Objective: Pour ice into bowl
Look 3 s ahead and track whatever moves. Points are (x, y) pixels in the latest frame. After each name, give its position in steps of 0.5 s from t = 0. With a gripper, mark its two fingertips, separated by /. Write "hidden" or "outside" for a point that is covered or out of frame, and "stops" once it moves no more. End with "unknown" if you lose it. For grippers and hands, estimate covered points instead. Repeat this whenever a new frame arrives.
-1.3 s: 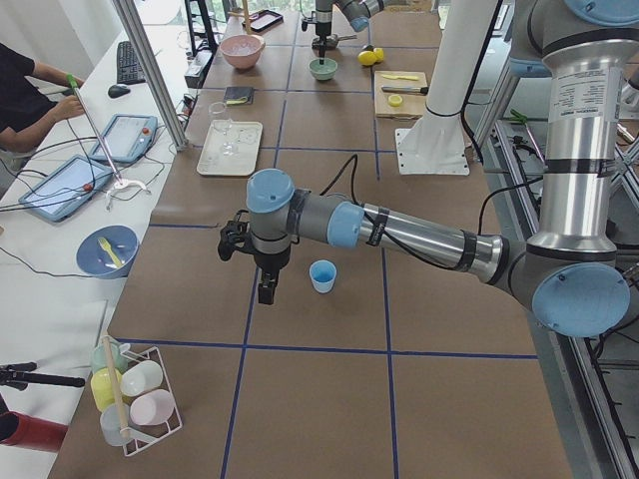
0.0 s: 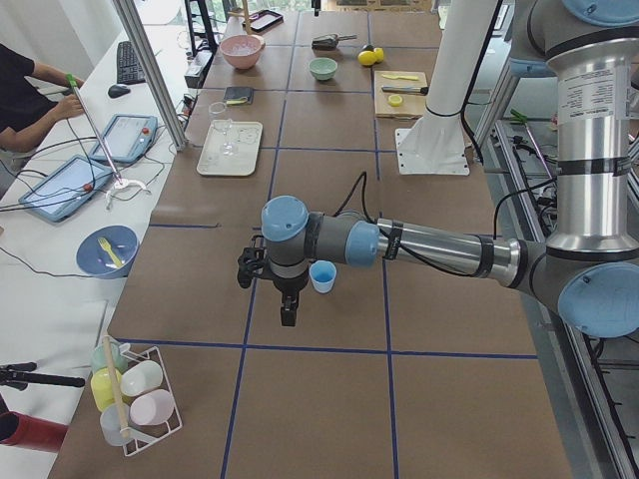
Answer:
robot's left gripper: (291, 322)/(296, 289) (283, 314)/(290, 281) (282, 320)/(289, 288) (284, 336)/(295, 303) (295, 347)/(303, 311) stops

